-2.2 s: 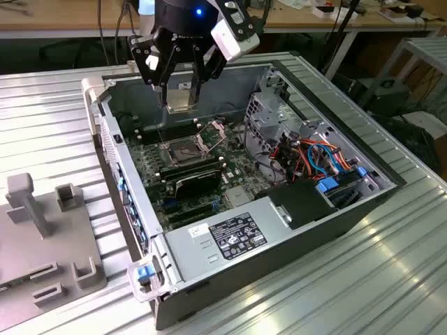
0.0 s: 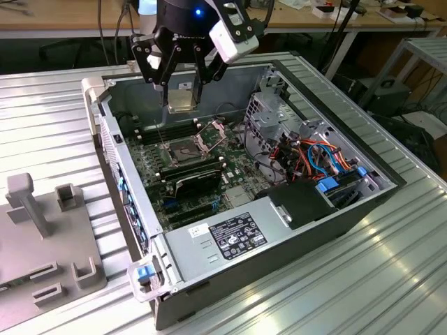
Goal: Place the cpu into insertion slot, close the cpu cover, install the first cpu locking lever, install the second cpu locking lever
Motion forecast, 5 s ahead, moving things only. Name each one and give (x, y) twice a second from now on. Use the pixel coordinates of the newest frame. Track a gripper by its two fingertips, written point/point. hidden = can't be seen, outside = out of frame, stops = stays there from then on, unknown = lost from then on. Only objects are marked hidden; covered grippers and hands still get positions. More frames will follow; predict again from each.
silver square CPU: (181, 101) (183, 100) (185, 99) (186, 99) (188, 98) (189, 98) (189, 98) stops
gripper: (194, 101)/(166, 103) (195, 100)/(168, 102) (197, 99)/(170, 100) (199, 98)/(171, 100) (201, 98)/(173, 100) (202, 99)/(174, 99) (203, 99)/(176, 98) (204, 100)/(176, 97) (205, 101)/(178, 97) stops

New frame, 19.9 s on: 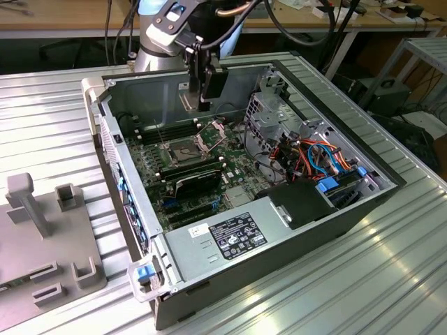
silver square CPU: (195, 99) (195, 101) (194, 104) (193, 107) (193, 109) (193, 111) (193, 113) (192, 114) (192, 115) stops
gripper: (203, 110)/(195, 94) (203, 112)/(195, 96) (202, 114)/(194, 99) (202, 116)/(194, 100) (201, 118)/(194, 103) (201, 121)/(193, 105) (200, 122)/(193, 106) (200, 123)/(193, 107) stops

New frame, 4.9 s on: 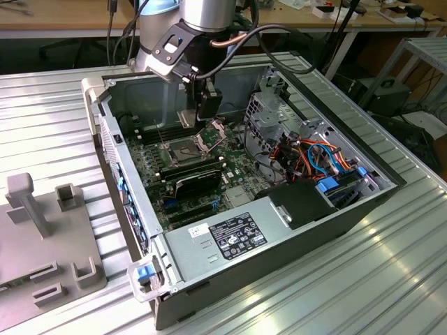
silver square CPU: (191, 118) (191, 119) (191, 120) (191, 122) (191, 123) (191, 124) (191, 124) (190, 124) (190, 125) (189, 130) (189, 134)
gripper: (200, 126)/(192, 111) (199, 127)/(192, 112) (199, 128)/(192, 113) (199, 130)/(192, 114) (199, 131)/(192, 116) (199, 132)/(192, 116) (199, 132)/(192, 116) (199, 132)/(192, 116) (199, 133)/(192, 117) (198, 138)/(191, 122) (197, 142)/(190, 126)

